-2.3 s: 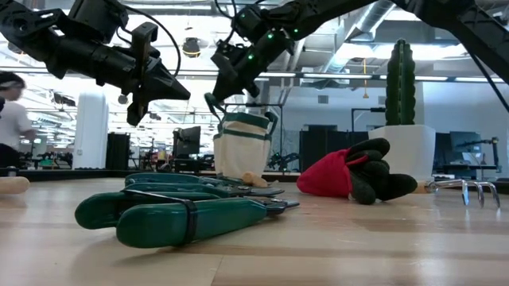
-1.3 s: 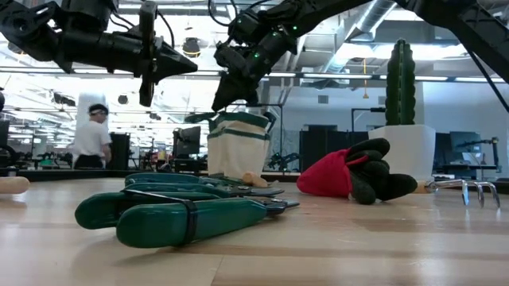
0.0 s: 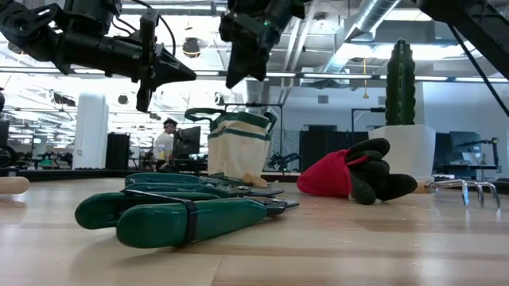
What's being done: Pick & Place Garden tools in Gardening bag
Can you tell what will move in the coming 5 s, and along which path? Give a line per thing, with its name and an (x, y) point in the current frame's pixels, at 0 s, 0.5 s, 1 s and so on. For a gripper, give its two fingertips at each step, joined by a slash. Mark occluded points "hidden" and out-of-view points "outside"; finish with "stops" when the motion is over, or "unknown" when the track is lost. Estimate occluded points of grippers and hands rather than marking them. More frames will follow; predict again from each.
robot's left gripper: (197, 76)/(197, 76) (197, 76)/(197, 76) (197, 75)/(197, 75) (197, 76)/(197, 76) (197, 76)/(197, 76) (197, 76)/(197, 76) (197, 76)/(197, 76) (197, 76)/(197, 76) (202, 70)/(203, 70) (219, 74)/(219, 74) (220, 100)/(220, 100)
robot's right gripper: (228, 86)/(228, 86) (233, 101)/(236, 105) (237, 119)/(239, 121) (252, 124)/(252, 124) (272, 132)/(272, 132) (271, 131)/(271, 131) (270, 130)/(269, 131) (258, 97)/(257, 98) (252, 79)/(252, 79) (237, 71)/(237, 71) (239, 73)/(239, 73)

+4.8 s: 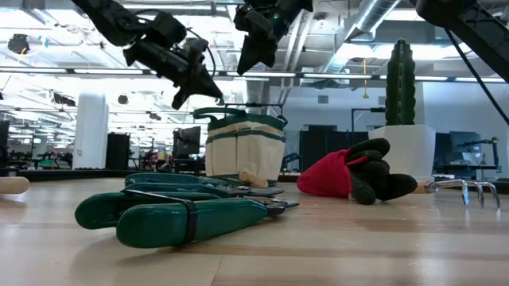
wooden-handled garden tool: (260, 182) (260, 182) (260, 182) (260, 182) (260, 182) (260, 182) (261, 182) (266, 183) (270, 183) (274, 183) (276, 184)
robot's left gripper: (222, 96)/(222, 96) (216, 104)/(216, 104) (213, 87)/(213, 87) (210, 72)/(210, 72) stops
robot's right gripper: (239, 73)/(239, 73) (238, 94)/(238, 94) (227, 91)/(228, 93) (233, 109)/(237, 113) (230, 113)/(233, 115) (231, 123)/(233, 124) (230, 137)/(230, 137) (229, 134)/(230, 134) (232, 119)/(232, 119) (231, 117)/(231, 120) (227, 100)/(227, 105)

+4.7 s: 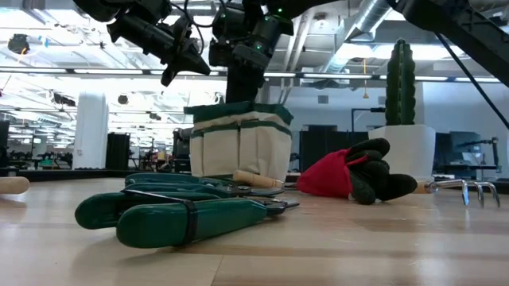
robot's left gripper: (210, 72)/(210, 72) (208, 75)/(208, 75) (192, 95)/(192, 95) (187, 116)/(187, 116) (185, 88)/(185, 88) (178, 58)/(178, 57) (176, 60)/(176, 60) (187, 93)/(187, 93) (202, 118)/(202, 118) (206, 132)/(206, 132) (212, 135)/(212, 135)
robot's right gripper: (227, 113)/(227, 117) (226, 87)/(226, 93) (265, 61)/(265, 62) (261, 44)/(261, 44) outside outside outside (316, 19)/(316, 19) (280, 82)/(280, 82) (252, 120)/(252, 120) (259, 139)/(259, 139)

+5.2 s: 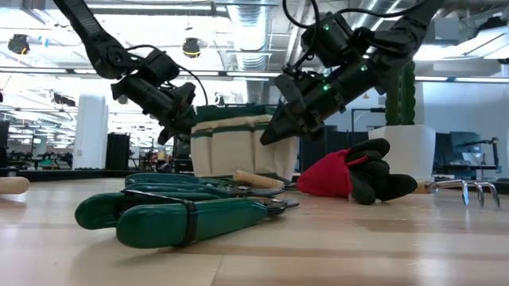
robot's left gripper: (207, 138)/(207, 137) (197, 122)/(197, 122) (197, 117)/(197, 117) (192, 66)/(192, 66) outside outside outside outside (190, 28)/(190, 27) (196, 106)/(196, 105) (187, 134)/(188, 128)
robot's right gripper: (260, 141)/(260, 141) (265, 145)/(265, 145) (269, 146)/(269, 146) (299, 54)/(299, 54) (313, 9)/(313, 9) (298, 35)/(298, 35) (296, 15)/(296, 15) outside outside outside outside

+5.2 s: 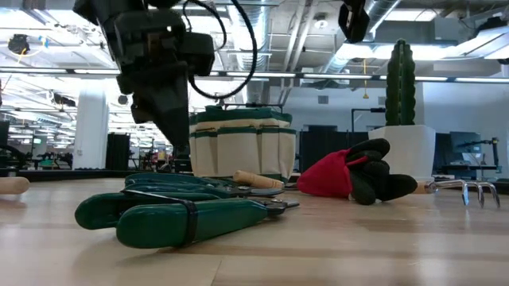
green-handled shears with black strap: (199, 186) (199, 186) (199, 186) (199, 187) (200, 187) (200, 187) (184, 128) (174, 71) (199, 40) (229, 22) (247, 46)
robot's left gripper: (186, 148)/(188, 141) (184, 180)/(187, 174) (178, 196)/(182, 192) (184, 196)/(188, 193) (187, 195)/(188, 194) (186, 194)/(187, 194) (175, 126)/(176, 124) (167, 72)/(168, 71) (196, 47)/(198, 46) (216, 15)/(218, 14) (243, 55)/(245, 55)
robot's right gripper: outside outside outside outside outside outside outside outside (303, 5)/(303, 5) stops

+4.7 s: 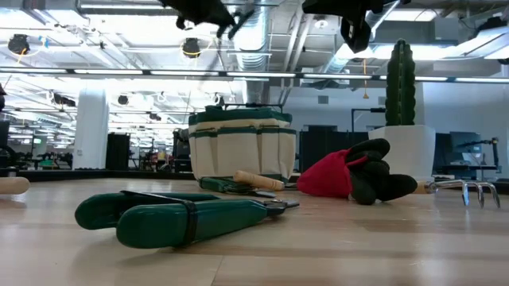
green-handled shears with black strap: (240, 19) (251, 64) (255, 96) (248, 109) (247, 114) (247, 114) hidden hidden hidden hidden hidden
robot's left gripper: (231, 24)/(232, 23) (249, 72)/(250, 72) (232, 102)/(234, 102) (228, 110)/(229, 111) (229, 111)/(231, 111) (229, 111)/(231, 111) (228, 111)/(232, 112) (233, 93)/(233, 93) (214, 14)/(214, 14) outside outside
robot's right gripper: (303, 8)/(303, 8) (304, 12)/(304, 12) (305, 17)/(305, 17) stops

